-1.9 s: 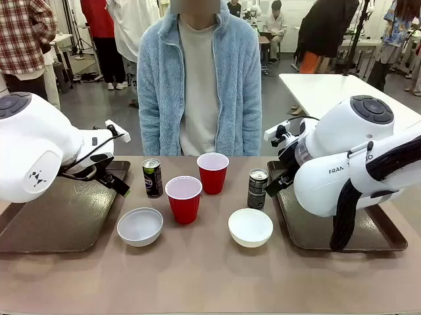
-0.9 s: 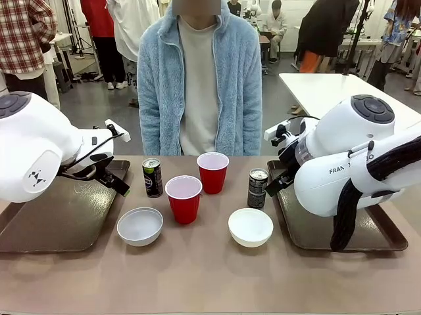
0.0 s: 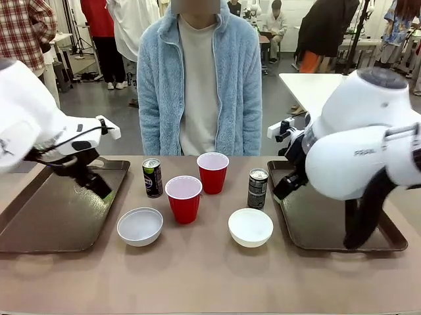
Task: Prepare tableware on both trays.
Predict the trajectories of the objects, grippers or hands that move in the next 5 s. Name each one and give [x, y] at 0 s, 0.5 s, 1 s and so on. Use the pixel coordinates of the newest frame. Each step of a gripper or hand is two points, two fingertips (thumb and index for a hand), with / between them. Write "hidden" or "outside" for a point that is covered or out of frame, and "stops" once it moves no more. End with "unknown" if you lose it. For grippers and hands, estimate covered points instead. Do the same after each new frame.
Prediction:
red plastic cup: [212, 173] [212, 173] [212, 173] [212, 173] [212, 173] [212, 173] [212, 173] [209, 146] [200, 81] [208, 74] [286, 127]
hand on the right: outside outside outside outside outside outside outside [214, 140]/[215, 151] [216, 81]/[193, 97] [221, 79]/[201, 90] [281, 119]/[299, 125]
robot's left gripper: [107, 200]/[86, 185] [78, 216]/[57, 200] [78, 205]/[62, 197] [21, 159]/[28, 176] outside outside/[2, 179] outside/[1, 179] outside/[1, 179] [38, 151]/[22, 161] [98, 191]/[71, 183] [122, 203]/[94, 194]
robot's right gripper: [301, 183]/[278, 199] [343, 205]/[312, 219] [335, 191]/[310, 192] [366, 179]/[360, 157] [396, 182]/[394, 156] stops

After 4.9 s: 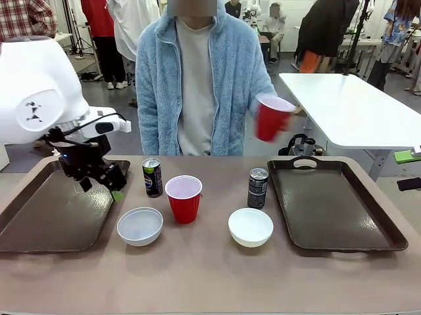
red plastic cup: [273, 117] [337, 167] stops
white bowl: [140, 226] [140, 226] [140, 226] [140, 226] [140, 226] [140, 222] [134, 202] [112, 169] [78, 161] [41, 183] [9, 224]
black soda can: [153, 178] [153, 178] [153, 178] [153, 178] [153, 178] [153, 178] [153, 178] [152, 177] [150, 175] [122, 170] [79, 169]
hand on the left: outside outside outside outside outside outside outside [162, 143]/[155, 148] [160, 160]/[146, 165] [133, 168]/[113, 171] [89, 167]/[67, 166]
hand on the right: [271, 108]/[287, 119] [322, 163]/[346, 148] [290, 152]/[300, 149] outside outside outside outside outside outside outside outside
robot's left gripper: [118, 199]/[90, 190] [124, 202]/[96, 194] [131, 211]/[105, 202] [132, 225]/[116, 218] [135, 220]/[121, 214] [128, 218]/[126, 217] [124, 198]/[122, 197] [94, 167]/[93, 167] [40, 153]/[39, 153] [40, 166]/[38, 166] outside

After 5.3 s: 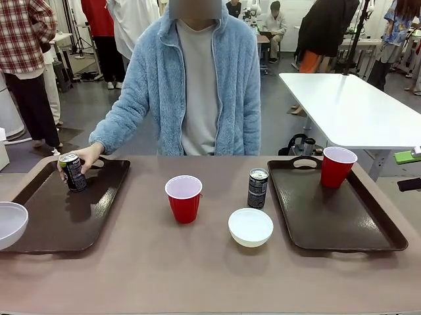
white bowl: [0, 226] [27, 212] [62, 202] [70, 208] stops
black soda can: [257, 188] [257, 188] [257, 188] [257, 188] [257, 188] [257, 188] [257, 188] [257, 188] [257, 188] [233, 137] [210, 84]
hand on the left: [83, 172]/[60, 170] [83, 152]/[64, 150] outside outside outside outside outside outside outside outside outside
hand on the right: outside outside outside outside outside outside outside [237, 136]/[241, 136] [241, 179]/[272, 190] [227, 134]/[234, 143] [211, 87]/[200, 91]
robot's left gripper: outside [12, 205]/[11, 205] [48, 201]/[47, 201] [60, 208]/[48, 208] [66, 202]/[38, 202] [68, 189]/[38, 187] [67, 183]/[36, 181] [64, 173]/[37, 177] [21, 138]/[10, 160] outside outside
robot's right gripper: [399, 185]/[395, 159] [399, 185]/[395, 159] [399, 185]/[395, 159] [399, 185]/[395, 159] [399, 185]/[395, 159] [399, 185]/[395, 159] [399, 185]/[395, 159] [399, 185]/[394, 159] [364, 160]/[345, 140] [312, 167]/[283, 157] [311, 181]/[279, 180]

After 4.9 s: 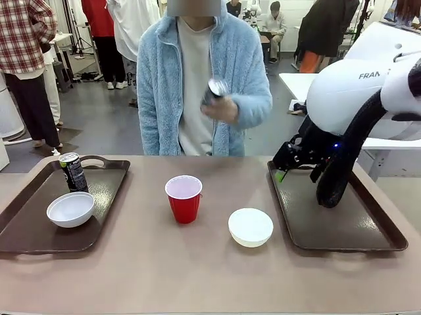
black soda can: [214, 96] [198, 49] [212, 74] [268, 152] [310, 178] [309, 178] [309, 178] hidden hidden hidden [309, 178]
hand on the right: [216, 98]/[204, 105] [199, 56]/[190, 52] [212, 78]/[207, 75] [262, 147]/[275, 148] [297, 179]/[320, 173] [288, 167]/[309, 159] outside outside outside outside outside
robot's right gripper: [311, 179]/[279, 178] [312, 183]/[280, 182] [308, 184]/[277, 187] [312, 204]/[280, 209] [366, 213]/[327, 223] [342, 196]/[305, 199] [306, 211]/[272, 213] [305, 211]/[271, 212] [290, 221]/[257, 224] [279, 227]/[255, 229] [272, 231]/[257, 232]

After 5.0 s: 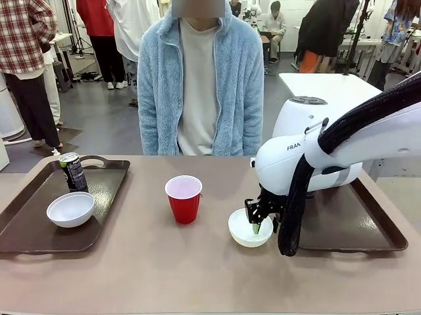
red plastic cup: [184, 199] [184, 199] [184, 199] [184, 199] [183, 198] [187, 91] [156, 116] [107, 162] [103, 168] stops
white bowl: [251, 228] [247, 231] [267, 217] [309, 186] [345, 194] [328, 210] [322, 215] stops
hand on the left: outside outside [172, 149]/[164, 158] [184, 174]/[160, 193] [184, 179]/[169, 206] [172, 92]/[185, 108] [146, 110]/[146, 131] [123, 154]/[94, 159] [123, 165]/[92, 161] outside outside
robot's right gripper: [272, 231]/[257, 232] [267, 231]/[264, 231] [284, 219]/[282, 219] [338, 183]/[336, 183] [367, 197]/[365, 197] [349, 212]/[347, 212] [350, 219]/[333, 216] [357, 206]/[325, 202] [370, 188]/[331, 187] stops

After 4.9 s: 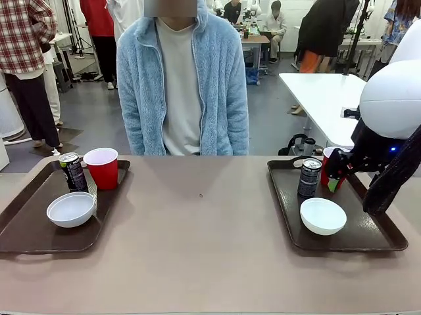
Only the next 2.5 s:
robot's right gripper: [371, 189]/[333, 188] [387, 173]/[354, 155] outside/[402, 147] outside/[417, 174] outside/[418, 167] outside/[418, 169]

